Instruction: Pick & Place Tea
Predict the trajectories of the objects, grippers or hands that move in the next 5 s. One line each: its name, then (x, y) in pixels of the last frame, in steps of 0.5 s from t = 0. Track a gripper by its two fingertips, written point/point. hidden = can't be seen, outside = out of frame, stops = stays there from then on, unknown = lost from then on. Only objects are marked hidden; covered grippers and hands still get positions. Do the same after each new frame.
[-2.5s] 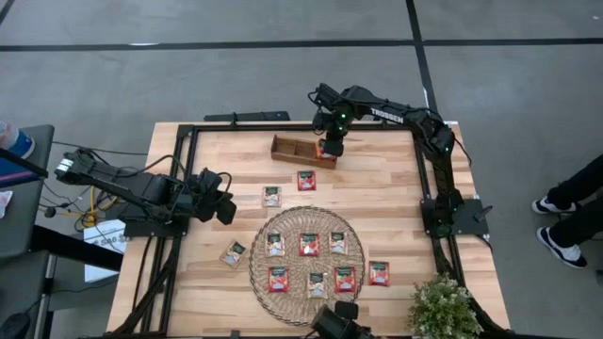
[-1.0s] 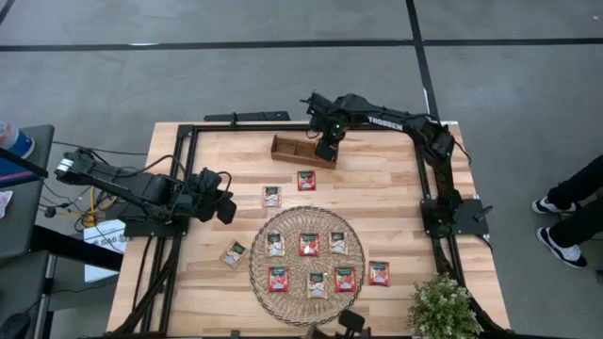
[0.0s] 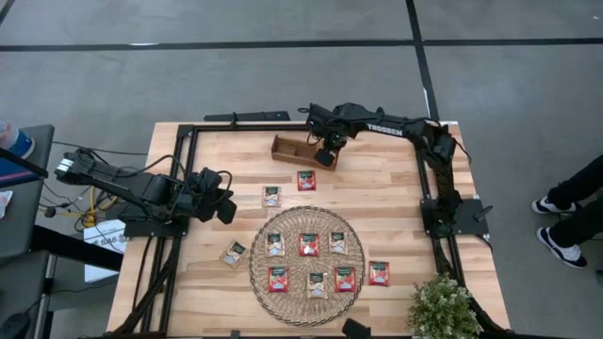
robot's right gripper: (332, 148)/(332, 148) (328, 145)/(328, 145) (332, 151)/(332, 151) (337, 156)/(337, 156) (340, 157)/(340, 157) (342, 159)/(343, 157) (355, 164)/(358, 158) (344, 184)/(348, 180) (329, 191)/(332, 186) (334, 182)/(337, 177) (340, 172)/(343, 167)

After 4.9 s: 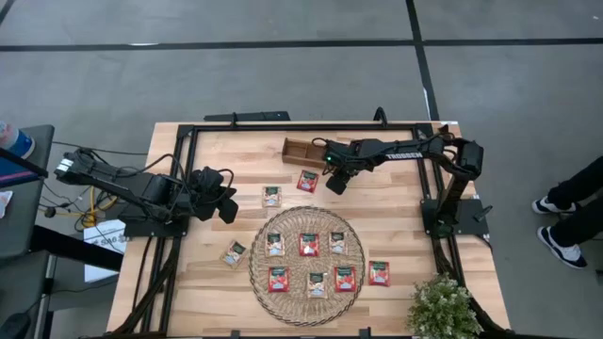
robot's right gripper: (339, 174)/(342, 169) (338, 165)/(342, 160) (327, 180)/(329, 174) (351, 207)/(352, 201) (384, 243)/(384, 235) (382, 262)/(385, 249) (383, 268)/(386, 256) (383, 264)/(386, 252) (385, 255)/(386, 252) (386, 244)/(386, 244) (383, 224)/(383, 224)

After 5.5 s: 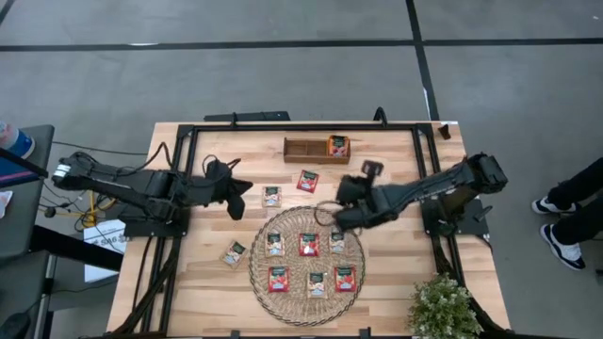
robot's left gripper: (253, 183)/(253, 183) (273, 159)/(273, 159) (292, 140)/(293, 143) (308, 133)/(311, 139) (308, 132)/(310, 135) (308, 132)/(308, 132) (306, 136)/(306, 136) (316, 138)/(316, 138) stops
robot's right gripper: (354, 178)/(354, 178) (322, 137)/(322, 137) (315, 131)/(315, 131) (315, 130)/(315, 130) (314, 131)/(314, 131) (314, 132)/(314, 132) (316, 127)/(319, 121) (344, 123)/(349, 112) (357, 129)/(362, 119) (353, 128)/(359, 119) (350, 133)/(355, 124)

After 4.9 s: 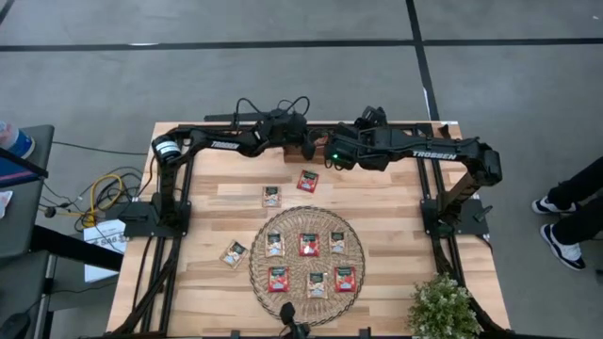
robot's left gripper: (321, 133)/(321, 133) (318, 136)/(318, 136) (318, 137)/(318, 137) (319, 136)/(319, 136) (319, 136)/(319, 137) (316, 131)/(318, 135) (297, 166)/(300, 170) (280, 186)/(282, 190) (258, 180)/(261, 183) (243, 165)/(247, 169) (242, 165)/(246, 169)
robot's right gripper: (350, 132)/(355, 124) (349, 132)/(355, 124) (348, 132)/(353, 124) (348, 132)/(353, 124) (347, 133)/(352, 126) (347, 134)/(352, 126) (348, 141)/(352, 134) (332, 164)/(335, 156) (305, 177)/(306, 170) (307, 188)/(307, 180) (307, 180)/(310, 170)

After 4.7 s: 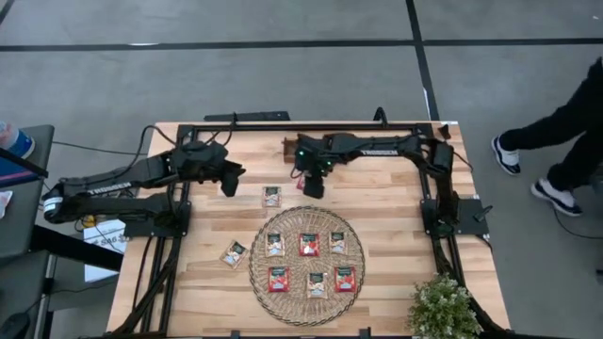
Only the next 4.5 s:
robot's right gripper: (307, 184)/(309, 175) (306, 181)/(309, 172) (307, 183)/(311, 173) (310, 183)/(313, 176) (310, 185)/(311, 182) (313, 184)/(313, 184) (317, 147)/(317, 147) (320, 136)/(320, 136) (321, 141)/(321, 141) (319, 141)/(319, 141)

